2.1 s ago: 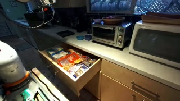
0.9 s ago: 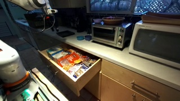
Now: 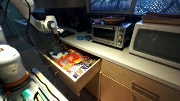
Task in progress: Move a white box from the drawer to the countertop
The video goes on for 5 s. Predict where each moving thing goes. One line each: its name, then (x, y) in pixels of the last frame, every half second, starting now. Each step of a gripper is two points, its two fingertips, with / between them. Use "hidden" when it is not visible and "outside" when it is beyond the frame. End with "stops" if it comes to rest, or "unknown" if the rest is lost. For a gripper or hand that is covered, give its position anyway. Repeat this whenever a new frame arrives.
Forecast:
gripper: (62, 47)/(60, 44) (63, 47)/(61, 45) (66, 49)/(63, 46) (68, 51)/(66, 49) (69, 52)/(67, 51) (69, 53)/(67, 51) (69, 53)/(68, 52) (70, 53)/(68, 52) (69, 53)/(68, 52) (69, 51)/(68, 51) (67, 48)/(66, 47)

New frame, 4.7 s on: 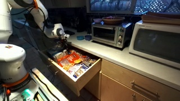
white food box: (61, 55) (62, 53) (64, 50) (66, 44) (68, 39) (70, 36) (73, 34) (75, 35) (76, 35) (74, 36) (74, 36)
gripper: (68, 50)/(67, 49) (67, 46)/(66, 46) (66, 42)/(66, 42) (66, 37)/(66, 37) (68, 32)/(67, 31) (69, 25)/(69, 25) (73, 28)/(73, 27) (77, 28)/(76, 27) (77, 28)/(76, 28) (73, 29)/(73, 28) (72, 31)/(71, 31)

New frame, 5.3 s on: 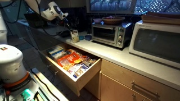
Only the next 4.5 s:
gripper: (73, 31)/(72, 31) (75, 31)/(74, 30) (76, 31)/(76, 31) (77, 32)/(76, 31) (77, 34)/(75, 31) (77, 34)/(75, 31) (78, 34)/(76, 31) (78, 33)/(77, 30) (78, 33)/(76, 30) (72, 34)/(70, 31)

